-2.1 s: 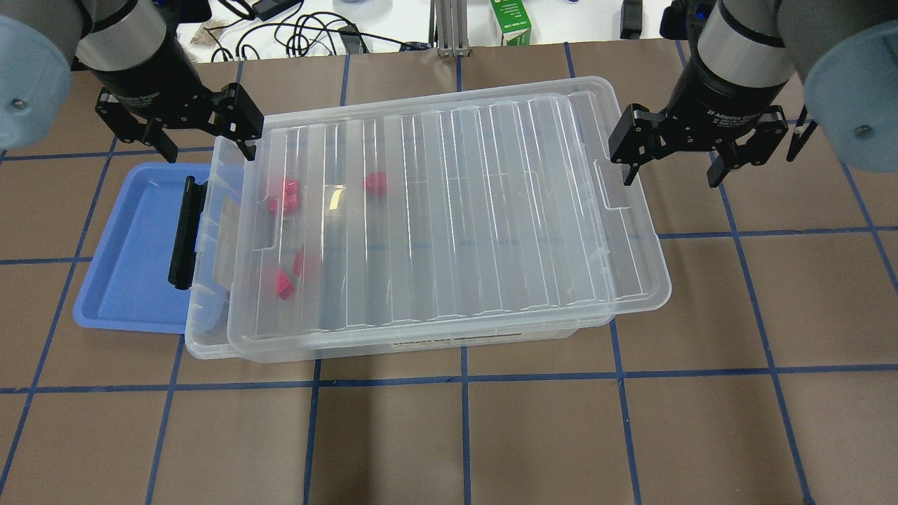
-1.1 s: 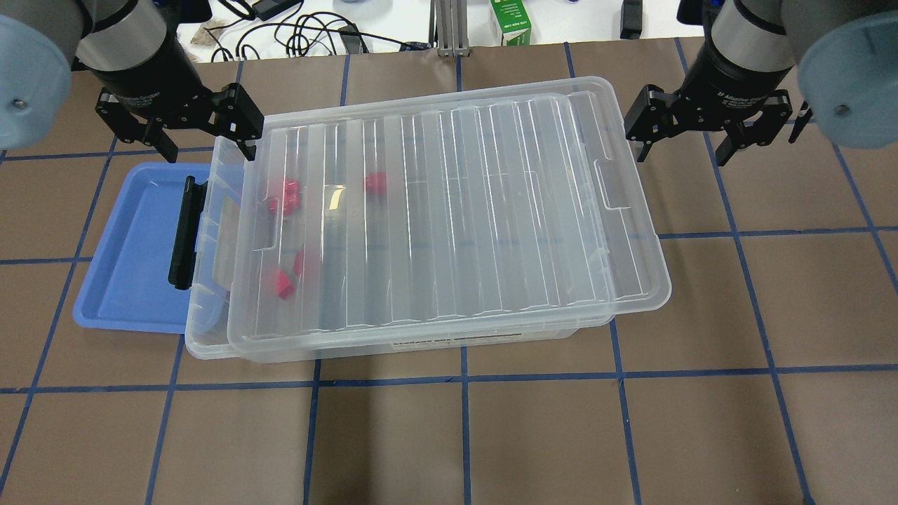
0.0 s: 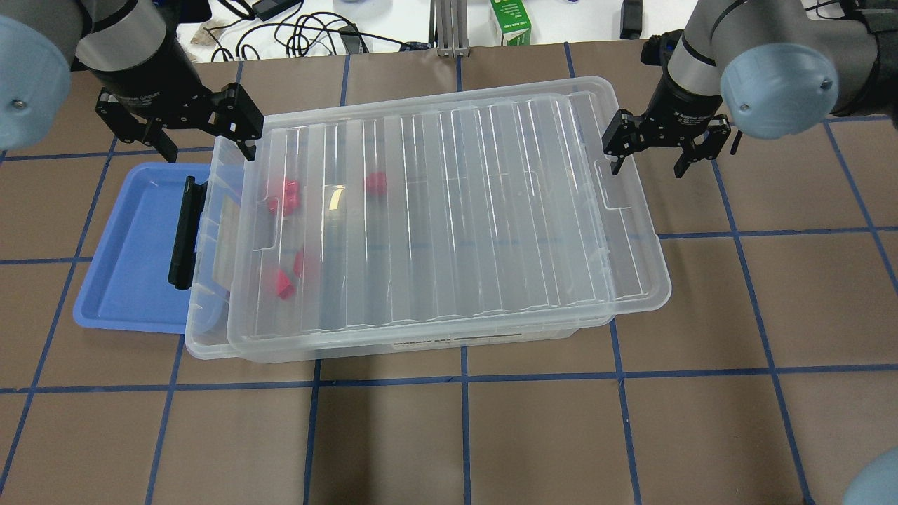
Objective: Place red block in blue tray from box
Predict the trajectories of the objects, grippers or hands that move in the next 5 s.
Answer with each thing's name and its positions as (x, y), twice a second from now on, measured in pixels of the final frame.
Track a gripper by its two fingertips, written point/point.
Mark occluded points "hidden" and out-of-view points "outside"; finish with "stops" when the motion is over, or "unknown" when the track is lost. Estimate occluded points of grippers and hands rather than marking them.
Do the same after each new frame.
clear plastic box lid: (442, 210) (442, 210) (449, 209) (467, 206) (480, 206) (493, 206) (506, 205) (519, 204) (529, 203) (537, 203) (545, 203)
robot's left gripper: (179, 157)/(250, 154) (179, 157)/(251, 154) (179, 157)/(250, 154) (179, 158)/(251, 155) (179, 158)/(251, 155) (179, 158)/(251, 155) (179, 157)/(250, 154) (179, 157)/(250, 154) (179, 158)/(251, 155) (193, 177)/(263, 175) (197, 178)/(265, 178)
robot's right gripper: (617, 169)/(675, 172) (617, 171)/(675, 174) (627, 168)/(684, 170) (642, 164)/(699, 167) (652, 155)/(711, 157) (671, 156)/(730, 156) (682, 157)/(743, 155) (700, 156)/(761, 153) (705, 154)/(765, 149) (717, 157)/(777, 150) (724, 157)/(785, 150)

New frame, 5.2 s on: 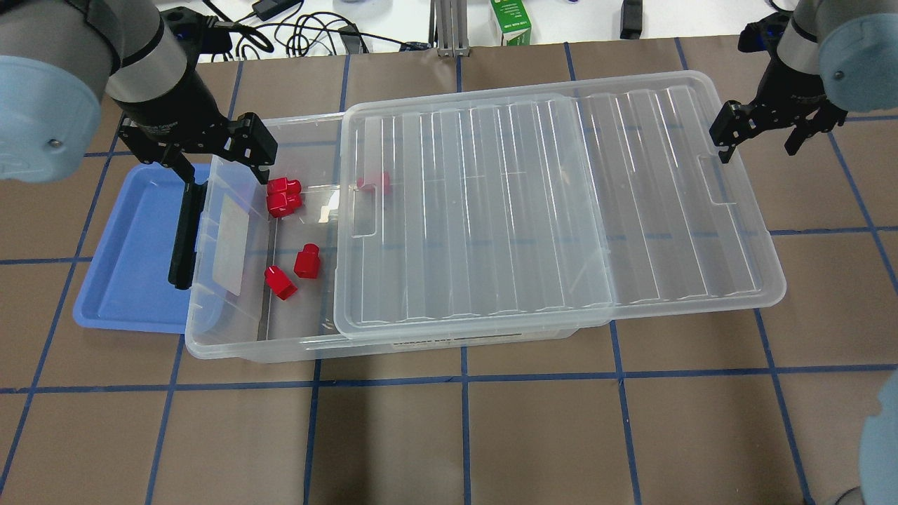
robot's left gripper: (196, 178)/(264, 178) (204, 179)/(270, 181) (228, 211)/(286, 215) (245, 246)/(299, 248) (259, 255)/(312, 254) (274, 255)/(325, 256) (277, 250)/(327, 252) (281, 251)/(329, 253) (281, 258)/(328, 258) (291, 265)/(337, 262) (296, 269)/(335, 267)
robot's right gripper: (726, 157)/(787, 150) (730, 152)/(794, 145) (747, 154)/(819, 147) (753, 170)/(836, 168) (703, 180)/(787, 179) (694, 184)/(777, 183) (695, 181)/(778, 180) (700, 184)/(784, 182) stops

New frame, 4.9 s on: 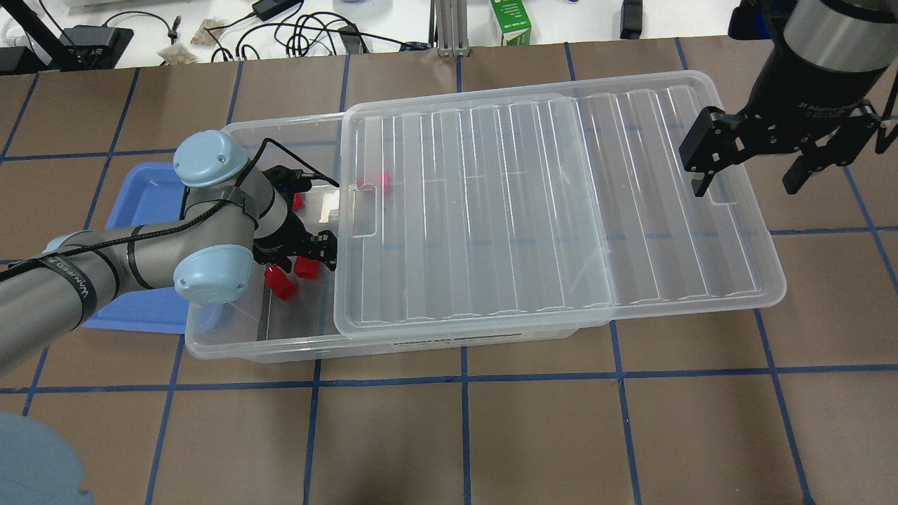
red block: (306, 261) (305, 256) (288, 229) (253, 200) (194, 198) (136, 195) (144, 222) (167, 236) (170, 238) stops
robot's left gripper: (293, 269)/(336, 267) (306, 263)/(324, 262) (287, 236)/(306, 236) (255, 201)/(277, 200) (192, 185)/(214, 183) (135, 203)/(155, 201) (147, 234)/(164, 232) (169, 243)/(185, 242) (143, 228)/(185, 226) (117, 182)/(168, 181) (157, 148)/(221, 152)
robot's right gripper: (699, 190)/(784, 188) (698, 188)/(782, 186) (696, 188)/(780, 186) (697, 190)/(781, 188) (700, 189)/(783, 187) (718, 183)/(799, 185) (744, 169)/(821, 172) (765, 169)/(835, 169) (773, 169)/(838, 164) (769, 169)/(831, 164) (760, 174)/(819, 169)

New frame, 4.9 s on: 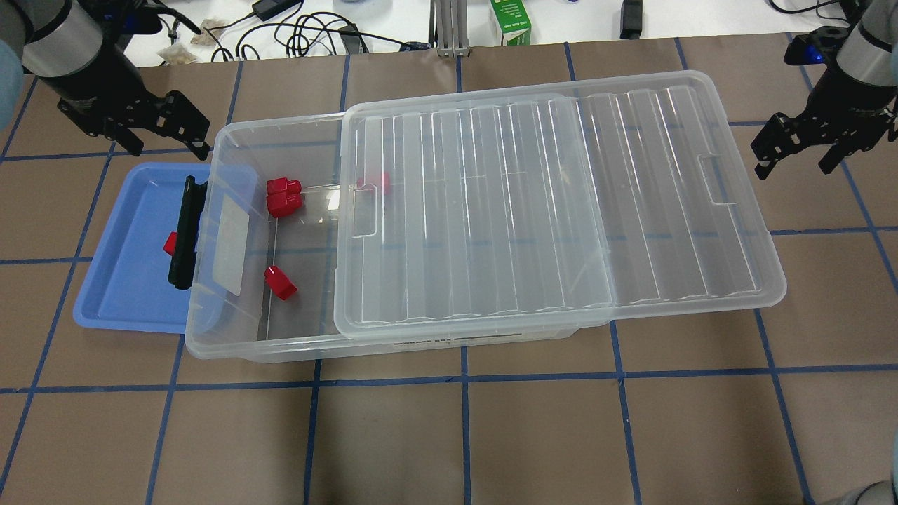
clear plastic box lid: (547, 203) (547, 203) (546, 203) (529, 204) (511, 205) (489, 206) (475, 207) (460, 209) (446, 210) (438, 210) (435, 210)
robot's left gripper: (144, 154)/(204, 156) (197, 152)/(265, 154) (191, 151)/(261, 150) (182, 152)/(253, 148) (183, 152)/(253, 149) (183, 153)/(254, 150) (184, 154)/(254, 151) stops
robot's right gripper: (762, 173)/(822, 168) (752, 176)/(811, 170) (747, 178)/(805, 173) (729, 177)/(787, 171) (712, 176)/(770, 171) (689, 176)/(747, 172) (673, 175)/(732, 175) (657, 176)/(715, 177) (644, 176)/(702, 178) (633, 177)/(691, 180) (633, 175)/(690, 178)

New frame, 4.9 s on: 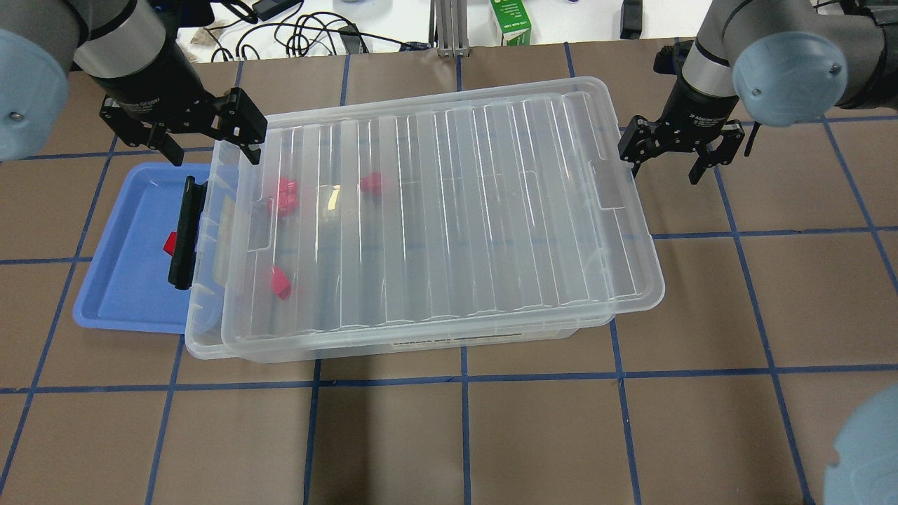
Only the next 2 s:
robot's left gripper: (185, 161)/(255, 158) (183, 160)/(254, 158) (180, 149)/(250, 147) stops
robot's right gripper: (632, 176)/(690, 179) (641, 161)/(702, 164) (644, 156)/(715, 160) (632, 179)/(712, 181) (647, 182)/(729, 186)

